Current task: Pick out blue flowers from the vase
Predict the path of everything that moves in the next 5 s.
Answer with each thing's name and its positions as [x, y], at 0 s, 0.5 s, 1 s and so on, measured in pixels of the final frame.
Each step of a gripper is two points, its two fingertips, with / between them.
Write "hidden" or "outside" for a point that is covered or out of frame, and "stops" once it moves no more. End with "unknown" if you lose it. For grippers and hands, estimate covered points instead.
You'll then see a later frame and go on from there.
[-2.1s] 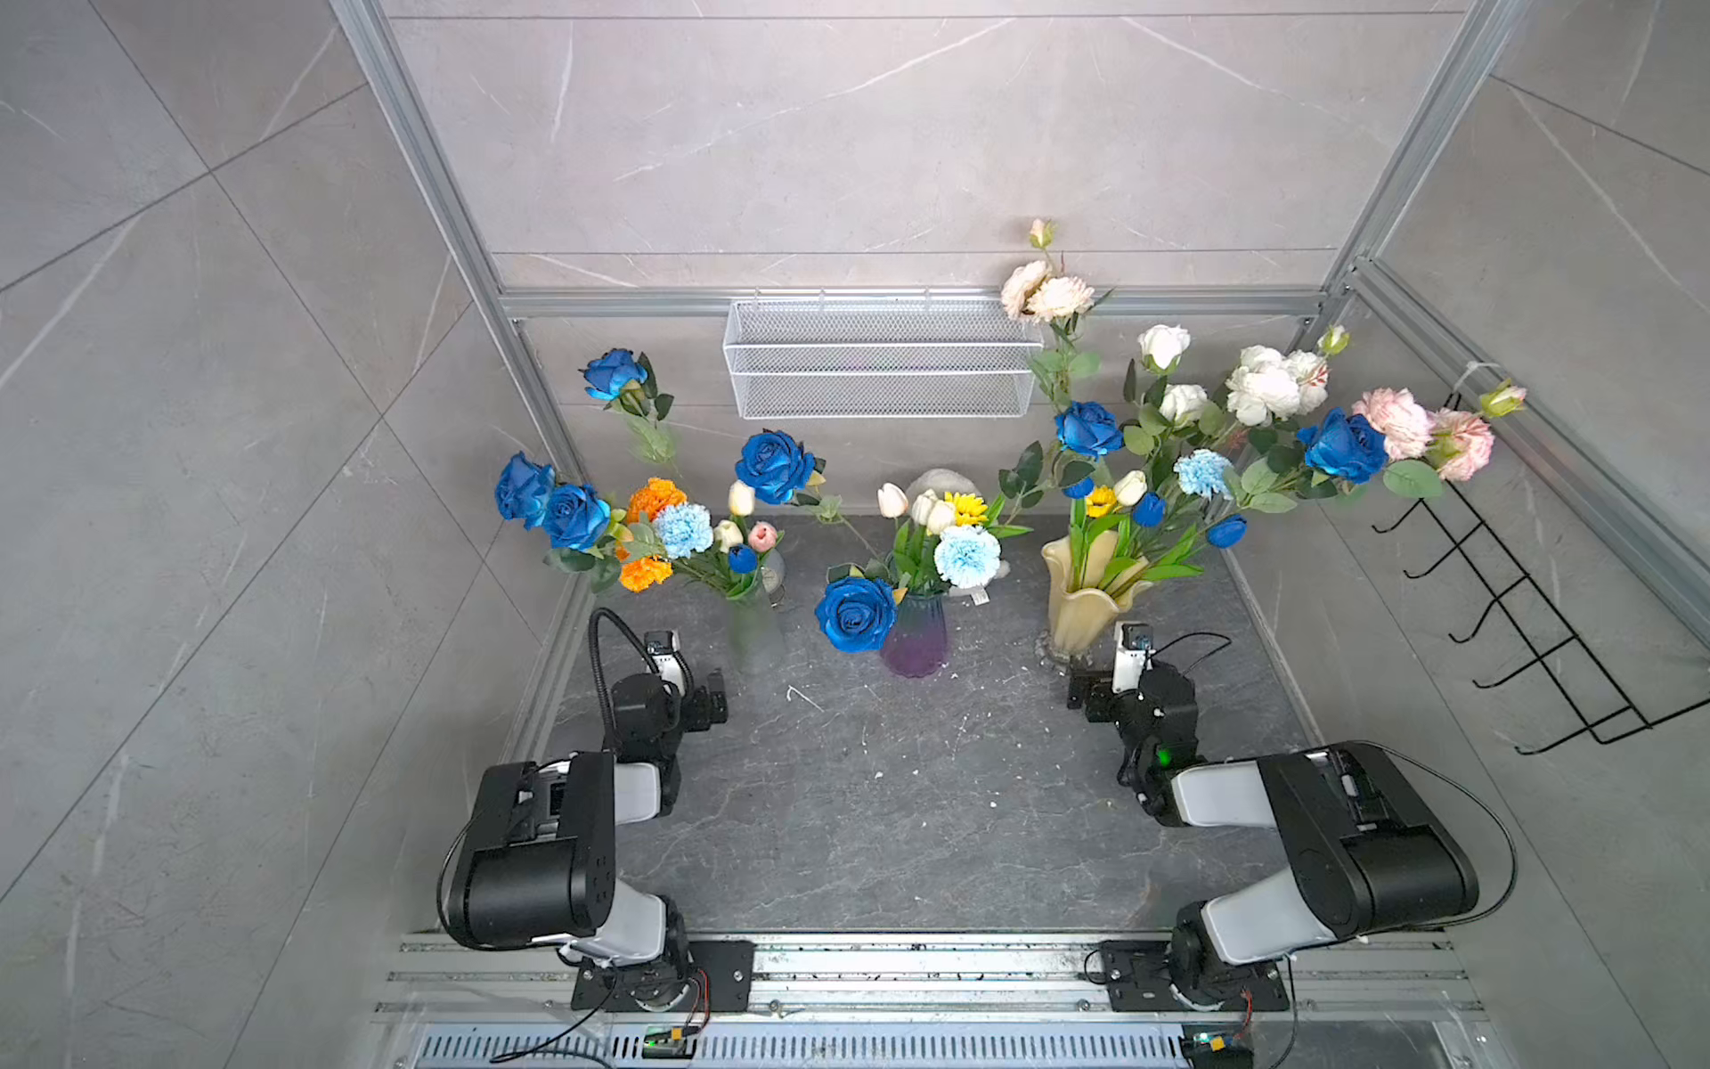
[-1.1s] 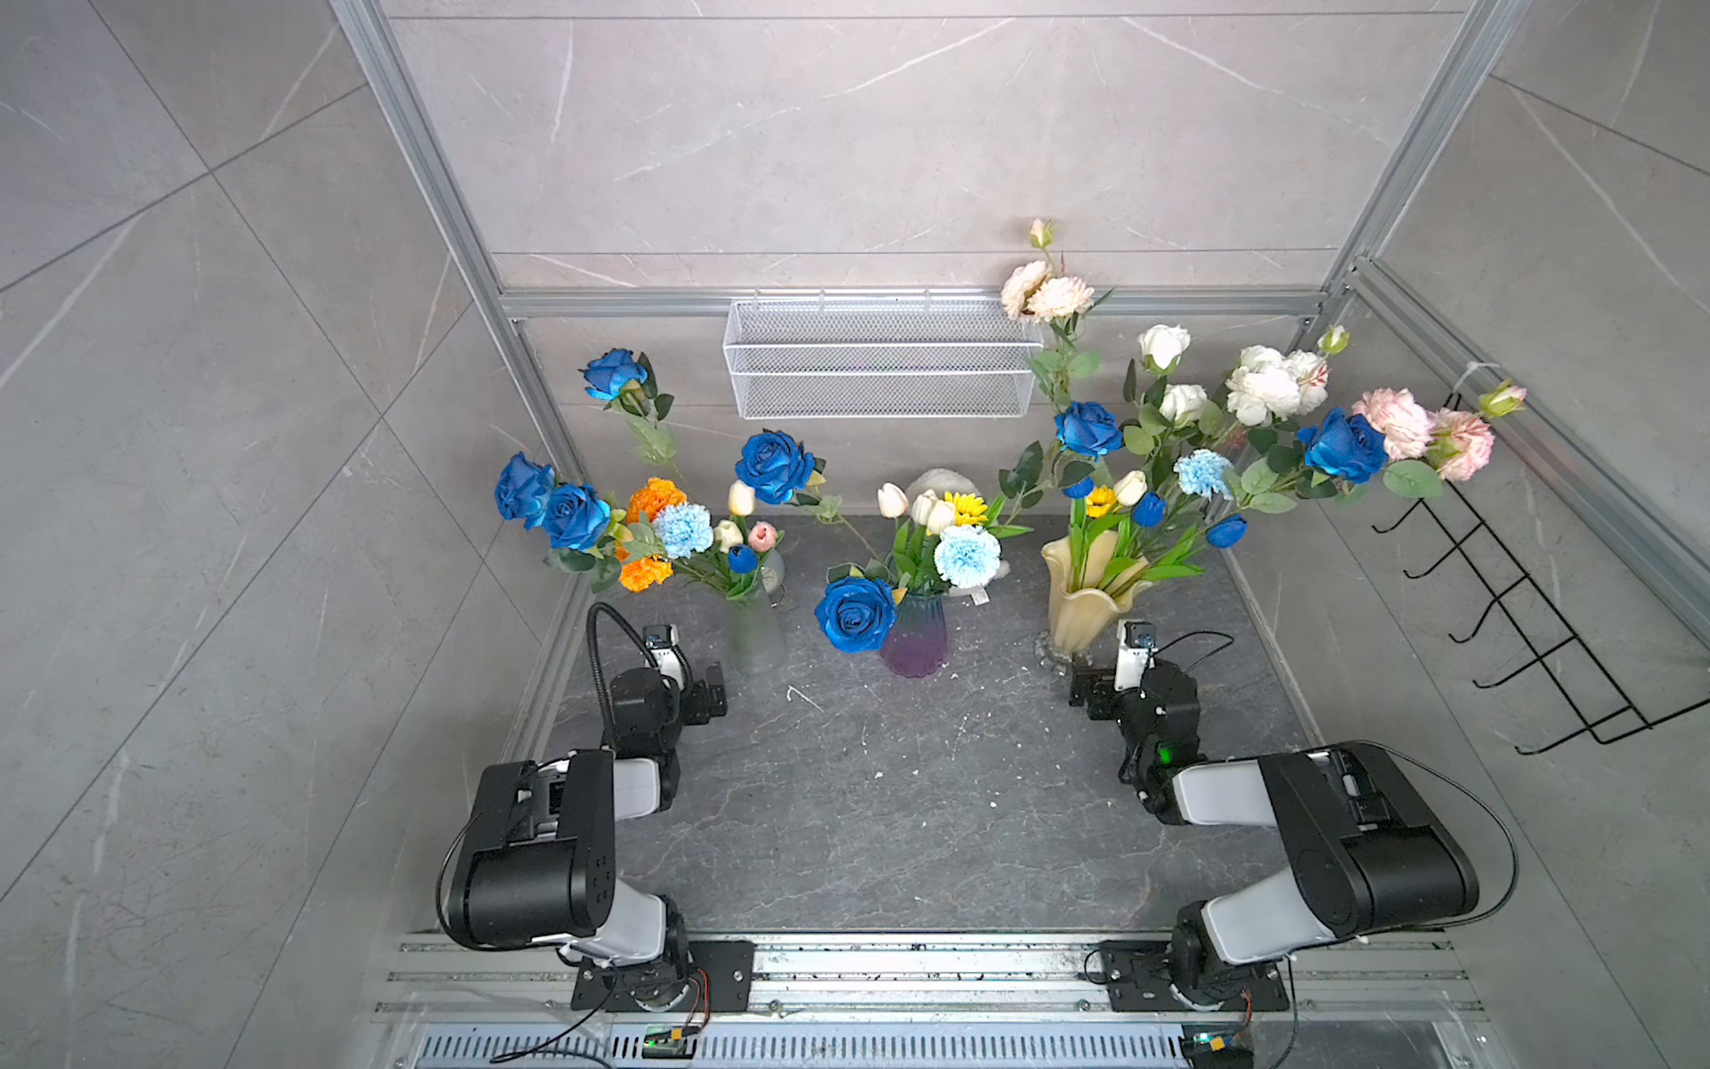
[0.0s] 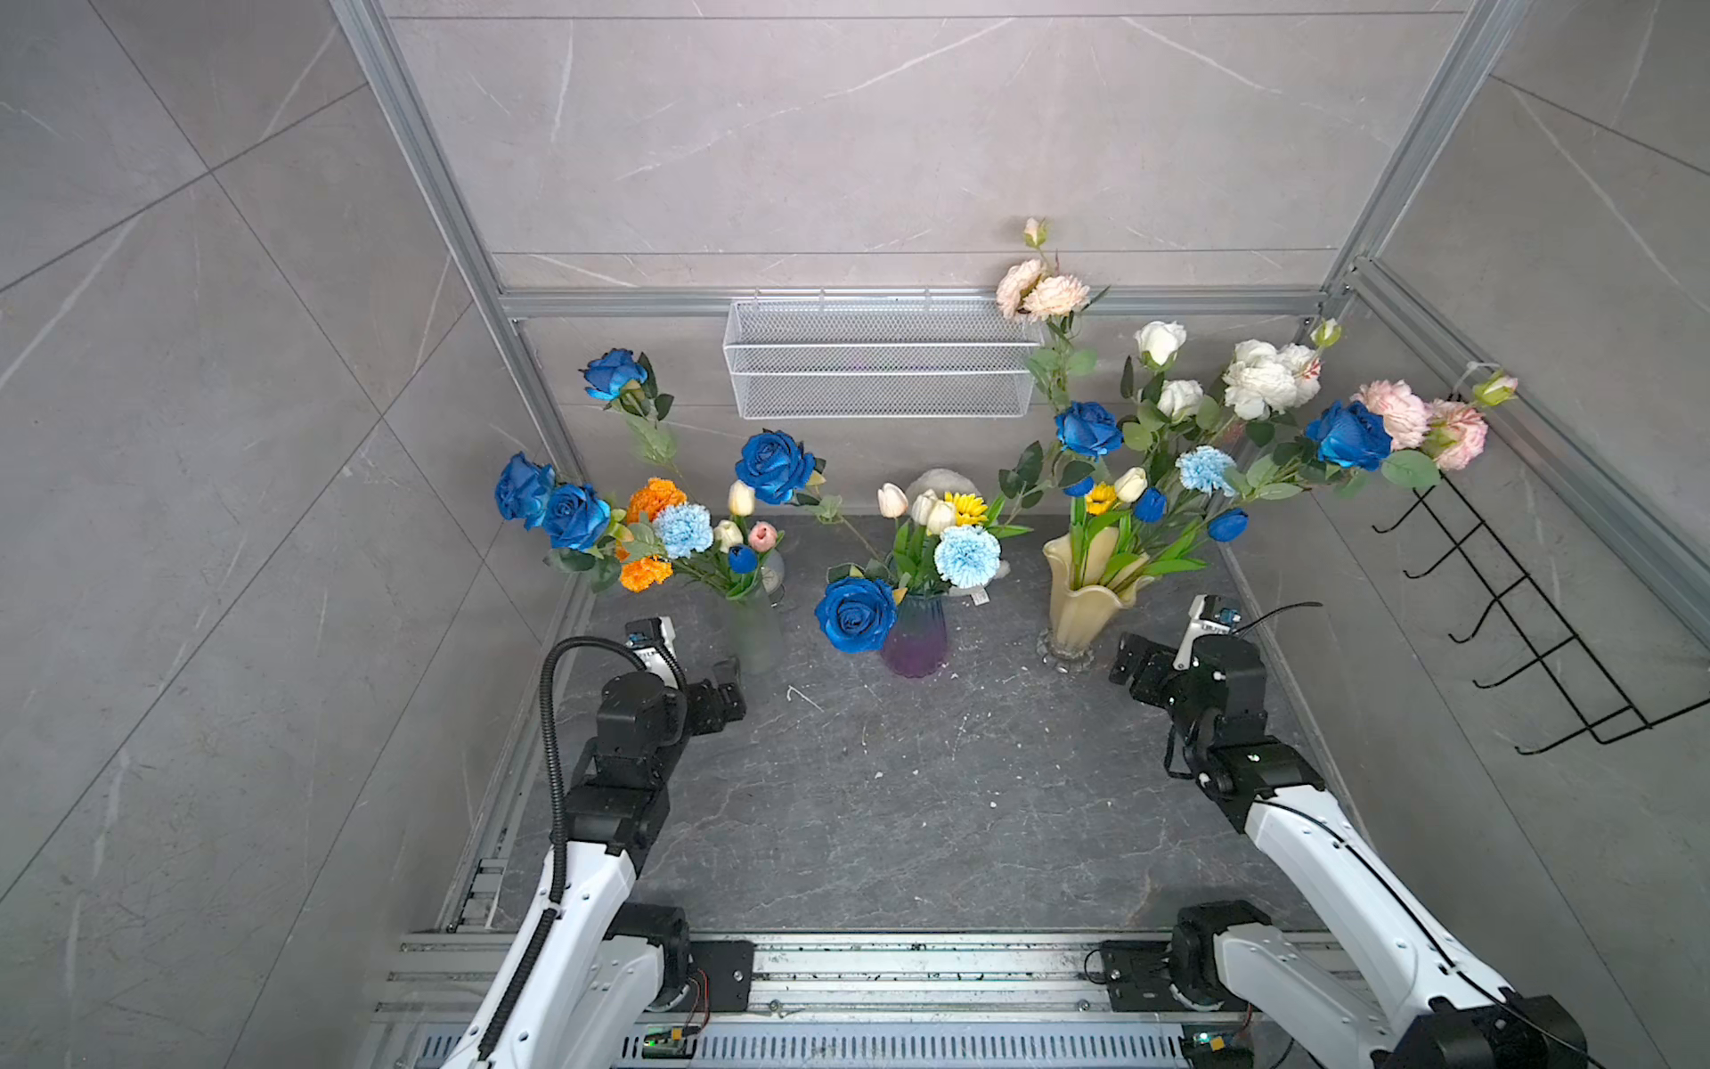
large blue rose: [860, 609] [860, 609] [884, 599] [933, 603] [923, 606] [897, 609] [871, 611] [866, 612] [894, 614] [924, 609] [951, 585]
robot's left gripper: [668, 673]/[735, 661] [738, 723]/[801, 719] [896, 742]/[960, 774] [964, 722]/[1026, 757] [914, 712]/[980, 741] [832, 731]/[901, 747] [769, 727]/[835, 721] [831, 676]/[894, 687] [853, 623]/[918, 643] [865, 589]/[928, 610] [883, 556]/[944, 580]
robot's right gripper: [1123, 636]/[1192, 658] [1158, 591]/[1209, 617] [1196, 574]/[1234, 596] [1206, 550]/[1240, 568] [1178, 562]/[1218, 574] [1048, 626]/[1092, 613] [920, 691]/[960, 653] [956, 624]/[1006, 604] [950, 597]/[987, 598] [939, 577]/[967, 582] [937, 567]/[965, 573]

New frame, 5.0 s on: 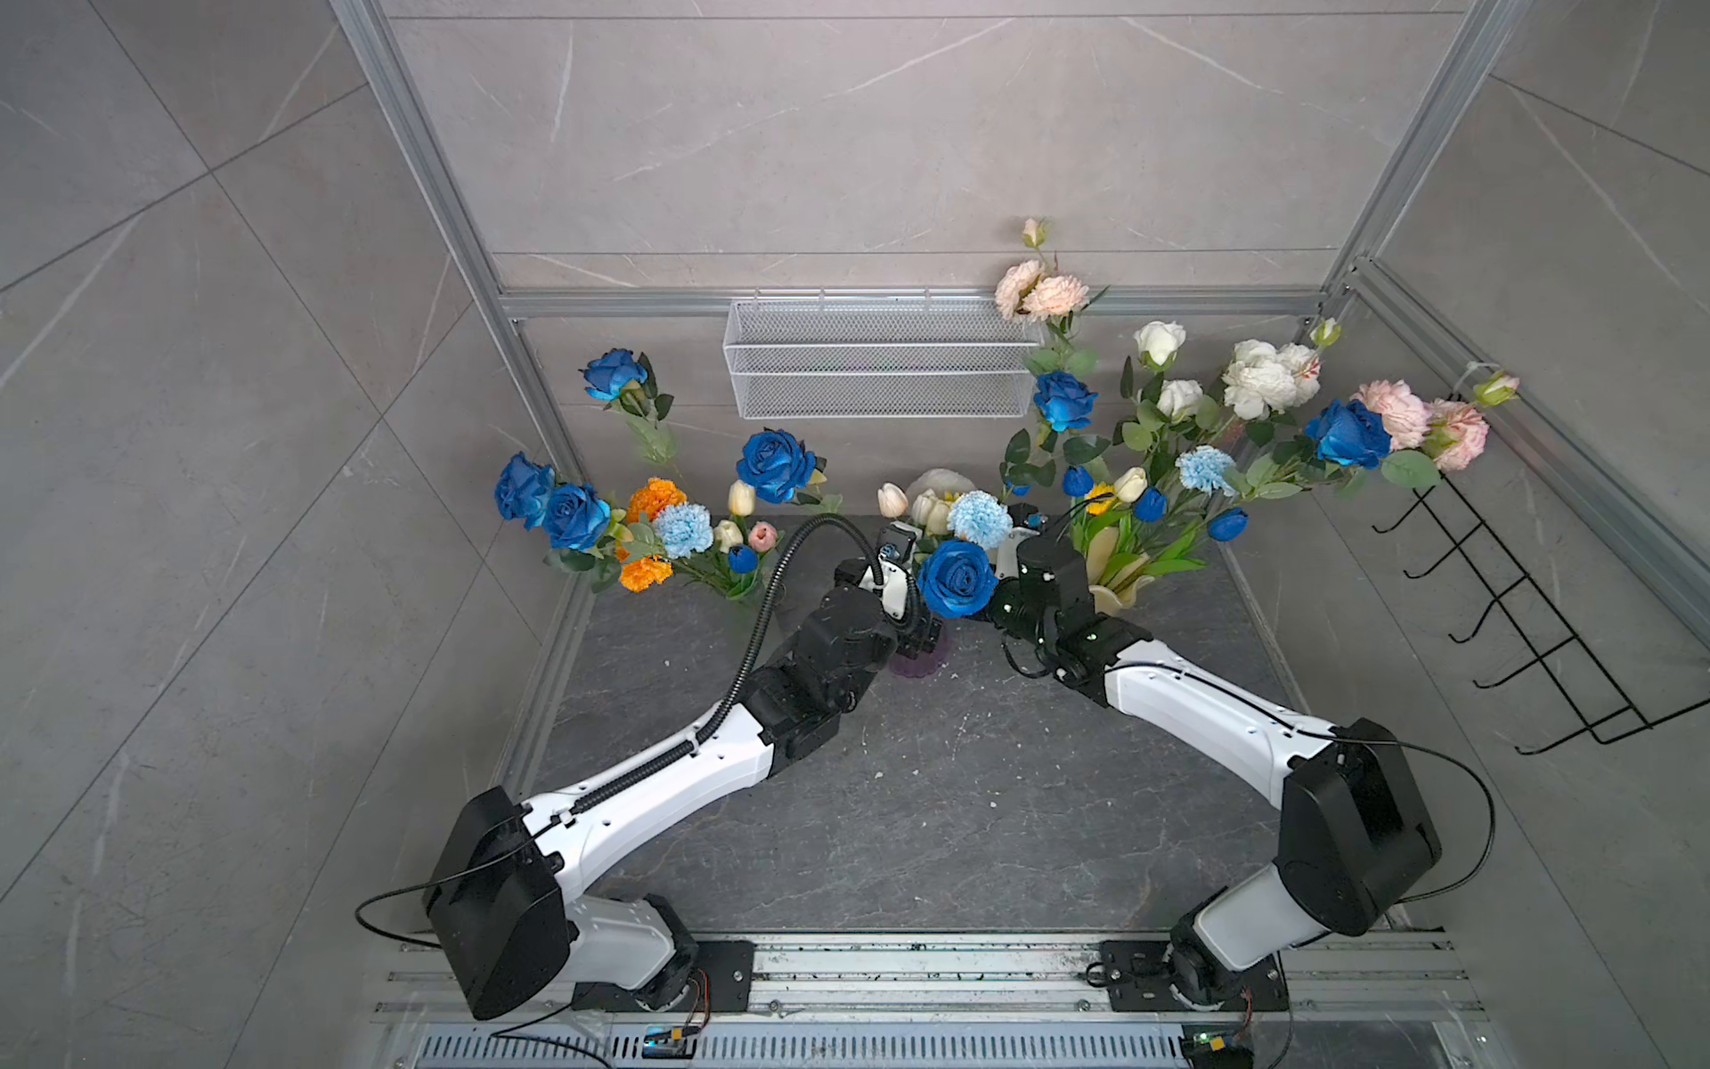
large blue rose: [951, 585] [951, 553] [933, 528] [914, 502] [694, 525] [848, 579] [946, 704] [992, 761] [1014, 776] stops
robot's left gripper: [883, 556]/[944, 580] [910, 546]/[931, 555] [937, 532]/[939, 533] [915, 510]/[918, 512] [788, 520]/[791, 523] [790, 622]/[792, 624] [852, 693]/[853, 695] [942, 748]/[943, 751] [962, 751]/[968, 777] [944, 741]/[955, 778] [904, 674]/[939, 723]
robot's right gripper: [937, 567]/[965, 573] [930, 572]/[959, 576] [929, 570]/[959, 573] [929, 569]/[959, 572] [926, 568]/[961, 569] [943, 561]/[997, 556] [1060, 599]/[1136, 598] [1121, 609]/[1209, 613] [1115, 610]/[1201, 613] [1097, 612]/[1180, 613] [1018, 633]/[1086, 632]

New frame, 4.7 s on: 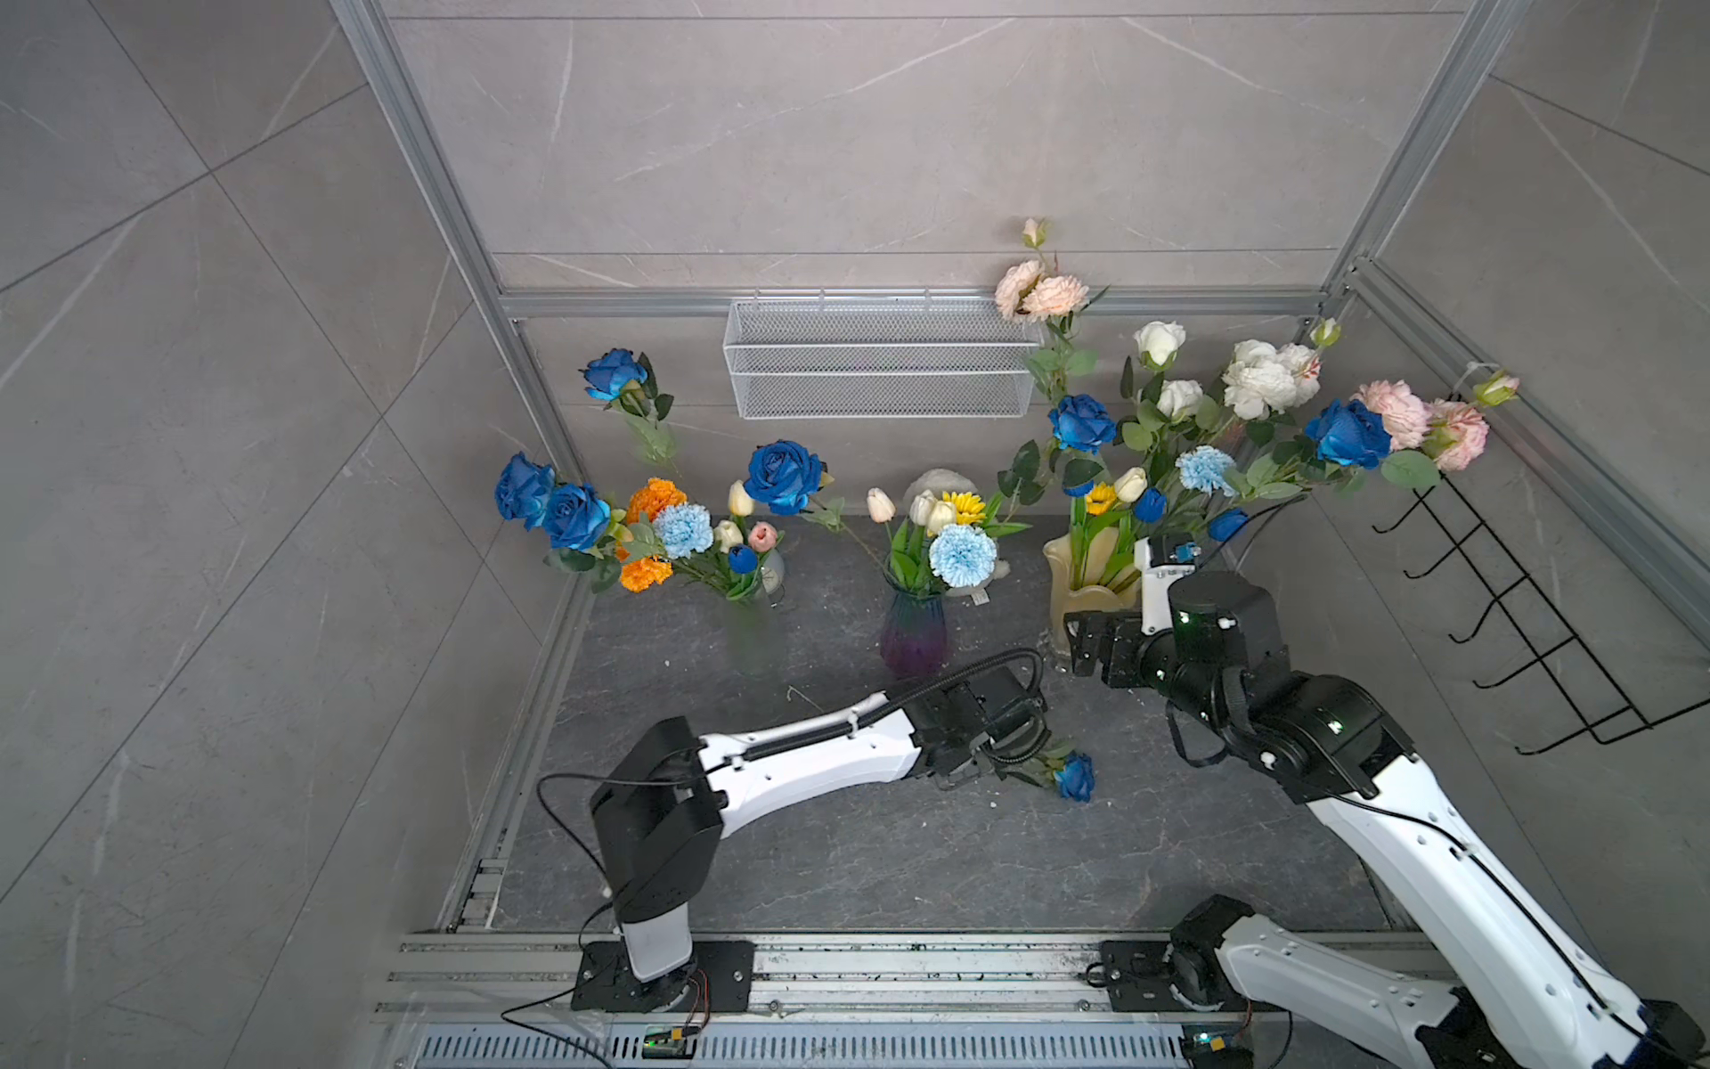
blue rose: [802, 492] [802, 492] [802, 492] [802, 492] [809, 477] [839, 468] [821, 415] [718, 398] [658, 446] [799, 559] [936, 664]
robot's left gripper: [940, 705]/[961, 756] [850, 653]/[896, 689] [821, 601]/[874, 619] [840, 553]/[891, 568] [858, 525]/[897, 539] [885, 514]/[887, 514] [899, 473]/[902, 474] [827, 431]/[830, 433] [755, 528]/[758, 531] [800, 642]/[802, 644] [872, 714]/[872, 716]
robot's right gripper: [1067, 619]/[1144, 617] [988, 629]/[1051, 631] [957, 591]/[1006, 605] [945, 567]/[986, 584] [938, 561]/[978, 578] [937, 566]/[976, 582] [939, 568]/[981, 582] [938, 558]/[981, 571] [948, 546]/[998, 559] [995, 547]/[1051, 558] [1064, 577]/[1131, 588]

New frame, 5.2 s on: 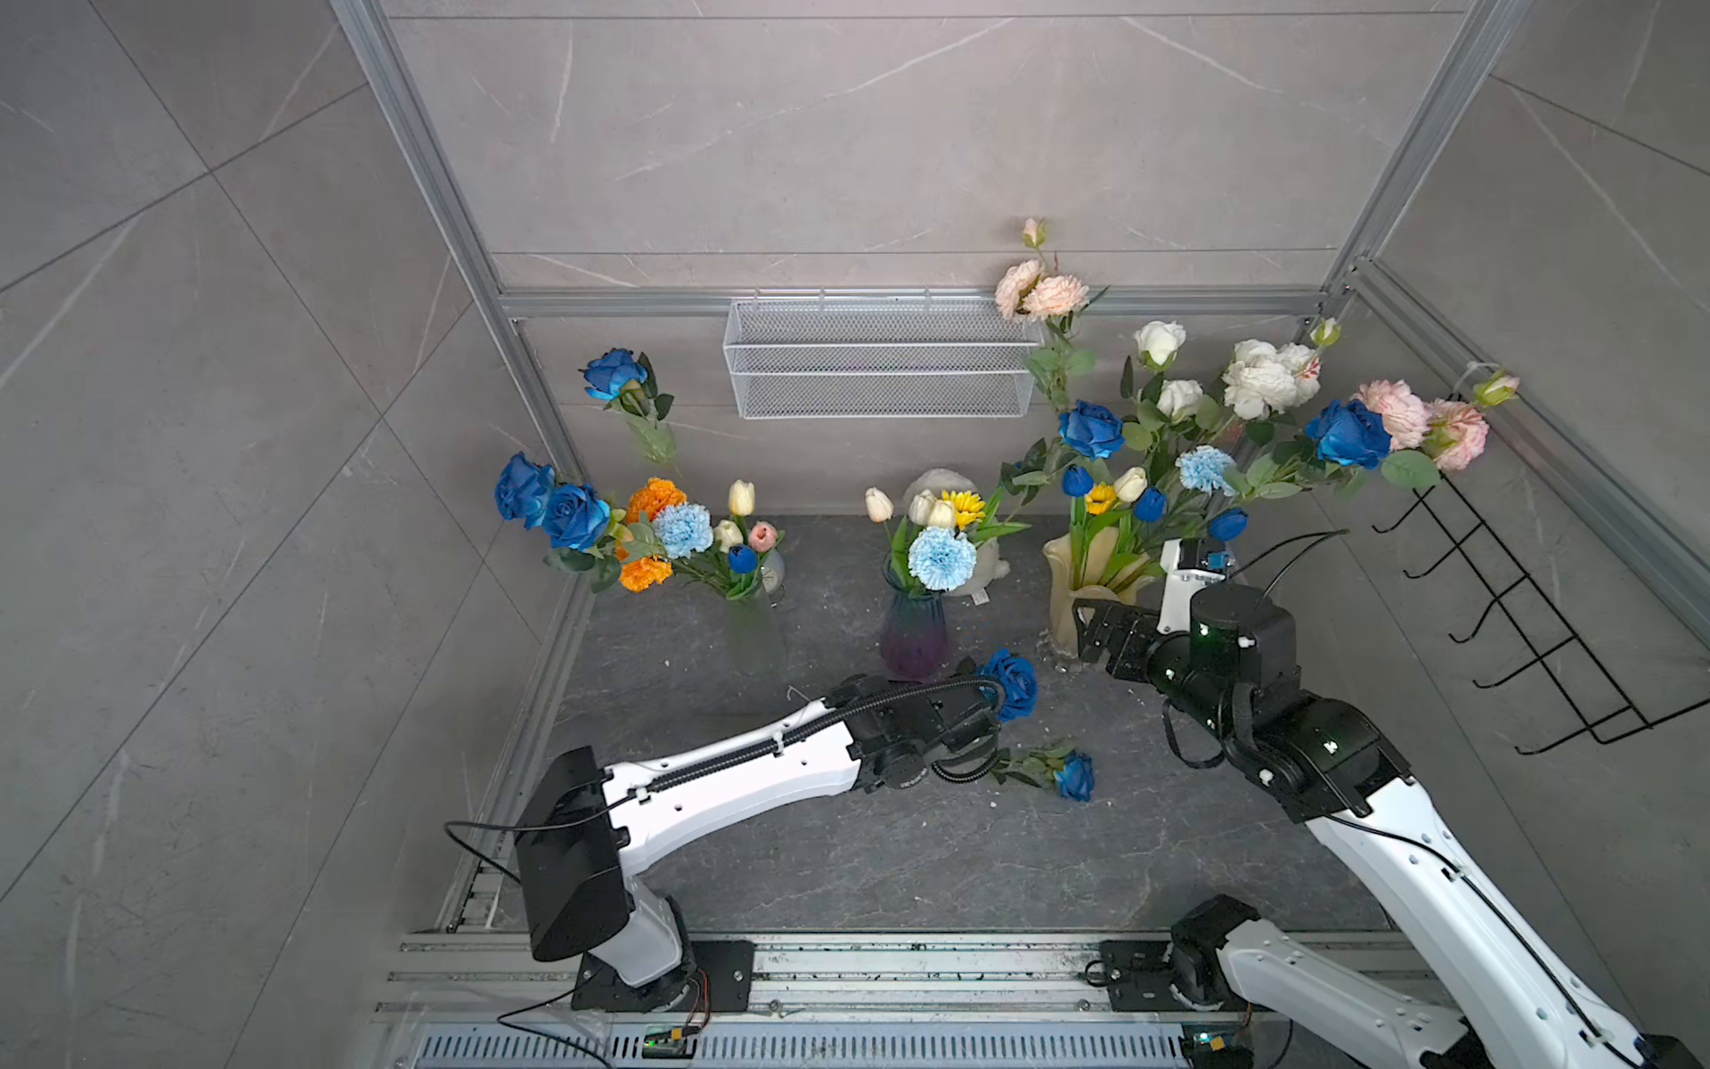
blue rose: [965, 698] [1015, 735] stops
light blue carnation: [940, 561] [940, 561] [940, 561] [940, 561] [940, 561] [941, 561] [947, 560] [962, 556] [955, 537] [947, 513] [939, 489]
robot's left gripper: [887, 714]/[888, 716] [948, 745]/[948, 747] [954, 744]/[953, 748] [949, 725]/[948, 742] [948, 694]/[952, 729] [874, 618]/[910, 650] [892, 574]/[936, 601] [918, 567]/[955, 592] [925, 548]/[955, 567] [929, 539]/[932, 540] [938, 505]/[940, 506]
robot's right gripper: [1076, 604]/[1146, 616] [1089, 615]/[1163, 629] [1087, 618]/[1160, 632] [1081, 618]/[1153, 632] [1060, 616]/[1128, 628] [1006, 612]/[1066, 623] [976, 575]/[1026, 594] [956, 564]/[1000, 585] stops

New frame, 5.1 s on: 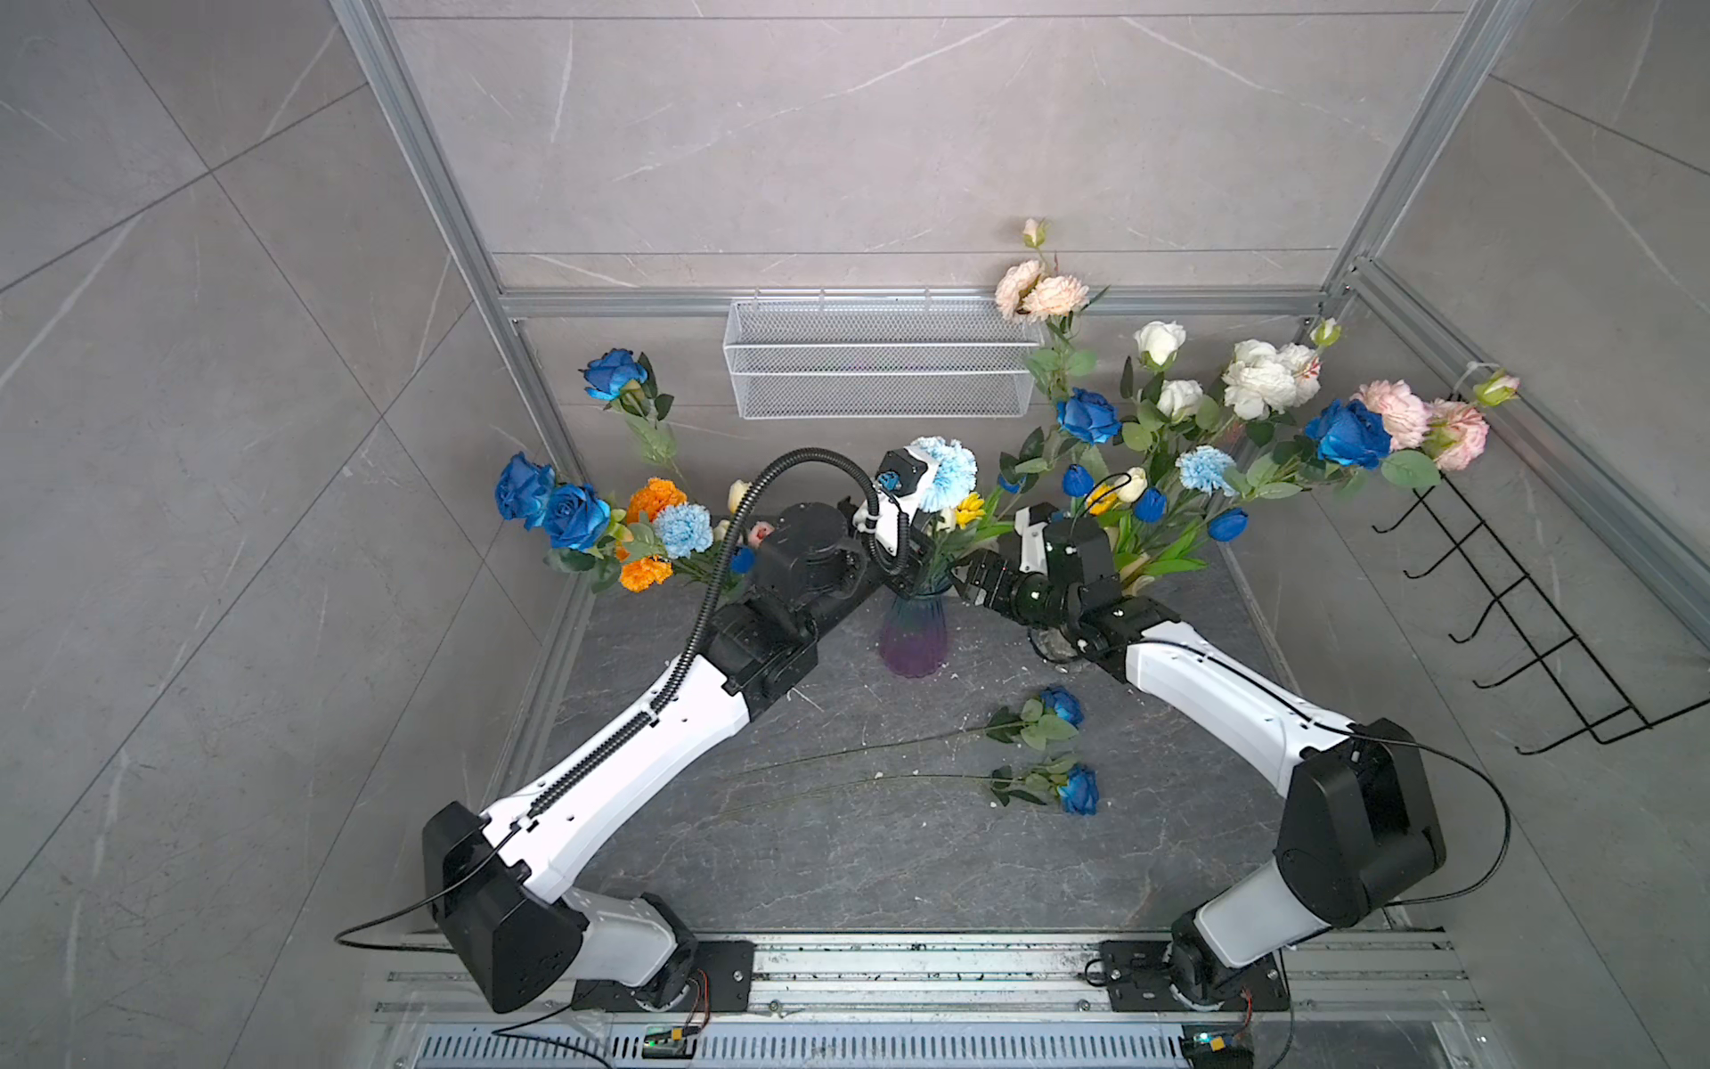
light blue carnation: [938, 484] [868, 468] [854, 553] [971, 699] [994, 743] stops
robot's left gripper: [935, 499]/[937, 501] [877, 457]/[879, 459] [875, 589]/[876, 591] [935, 717]/[935, 719] [972, 748]/[972, 750] [980, 724]/[986, 760] [948, 574]/[977, 621] [998, 479]/[1033, 525] [1017, 479]/[1041, 510] [1025, 483]/[1029, 487] [1024, 465]/[1026, 467]
robot's right gripper: [948, 569]/[993, 587] [960, 563]/[1008, 579] [1016, 557]/[1067, 574] [1062, 584]/[1117, 605] [1087, 617]/[1144, 642] [1083, 631]/[1141, 656] [1045, 624]/[1096, 650] [1017, 619]/[1058, 648] [1000, 605]/[1038, 635] [993, 590]/[1029, 620] [980, 574]/[1018, 600]

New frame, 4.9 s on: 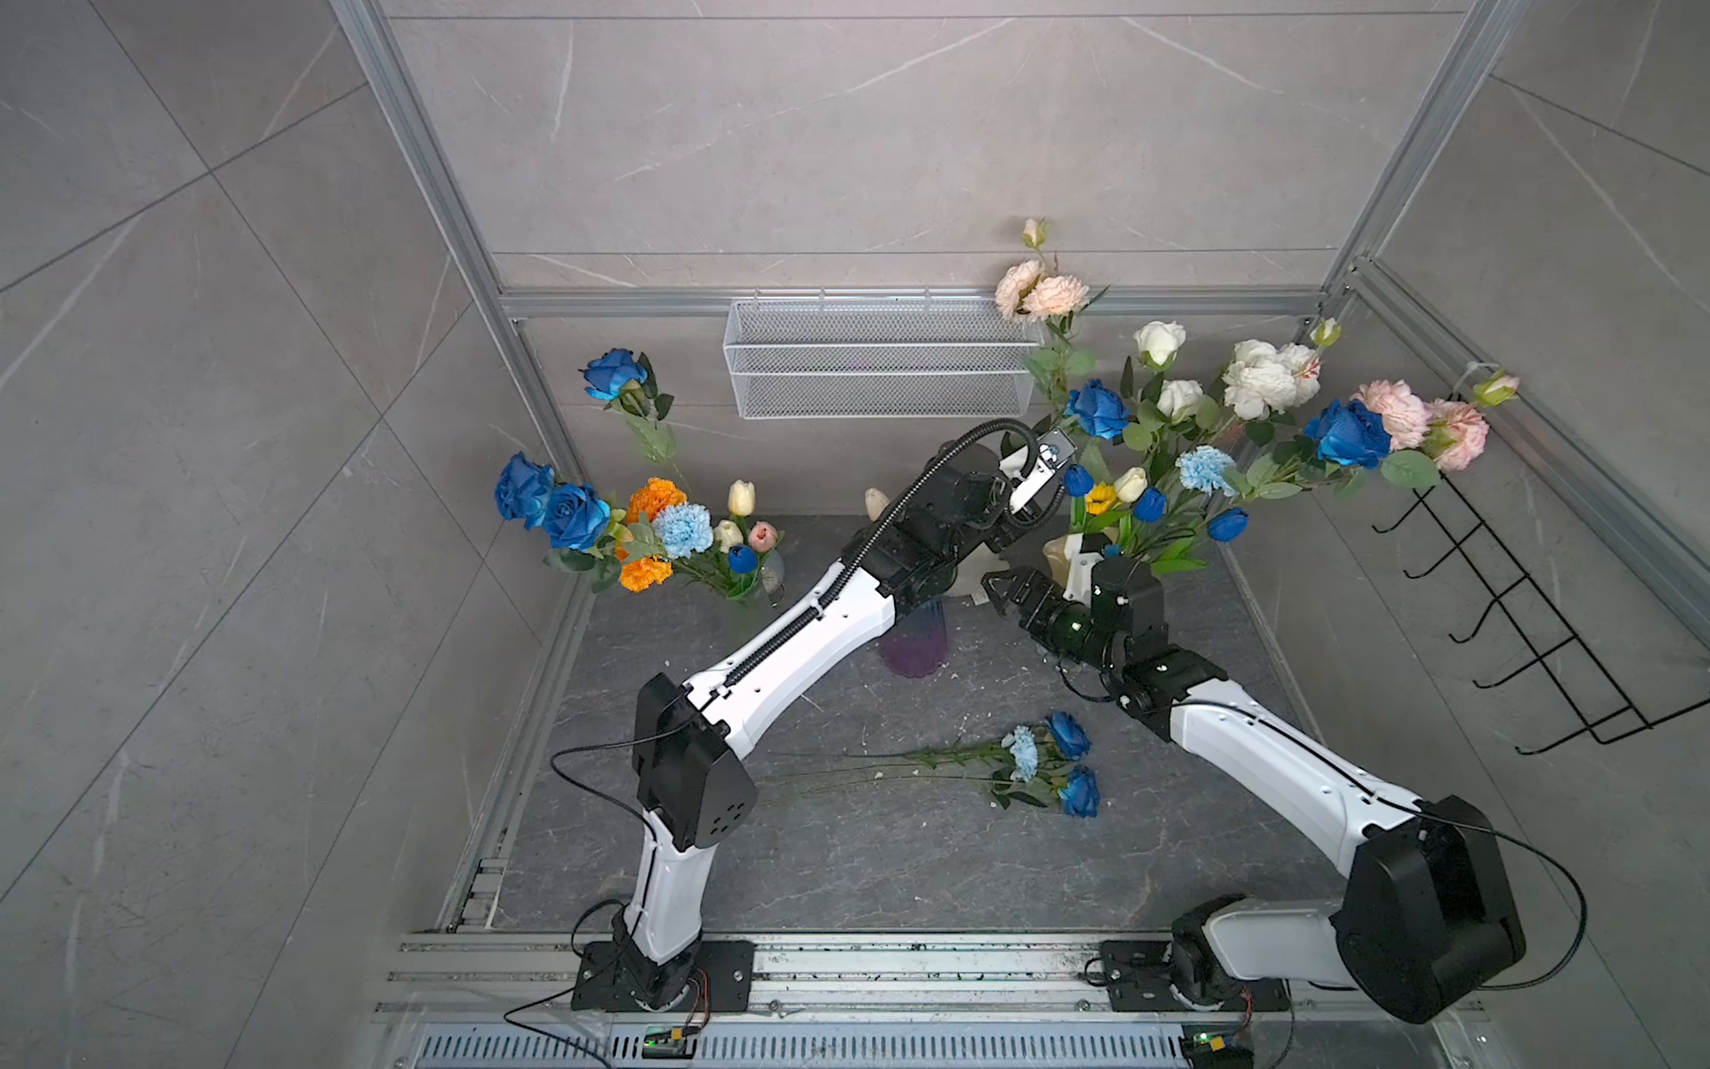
leafy blue rose: [1066, 438] [1061, 377] [926, 409] [881, 515] [941, 654] [956, 670] [971, 687] [981, 698] stops
robot's left gripper: [1023, 470]/[1024, 472] [1018, 427]/[1020, 429] [884, 419]/[887, 422] [870, 604]/[871, 607] [910, 688]/[911, 691] [960, 734]/[960, 736] [984, 716]/[990, 742] [947, 602]/[969, 639] [991, 476]/[1024, 520] [1001, 495]/[1026, 532] [1004, 495]/[1027, 533]
robot's right gripper: [984, 578]/[1021, 605] [959, 562]/[999, 584] [938, 564]/[979, 584] [955, 566]/[994, 583] [1043, 586]/[1094, 603] [1033, 604]/[1082, 618] [1011, 598]/[1060, 614] [1001, 576]/[1046, 597] [962, 584]/[1000, 608] [949, 576]/[983, 599] [949, 577]/[983, 599]

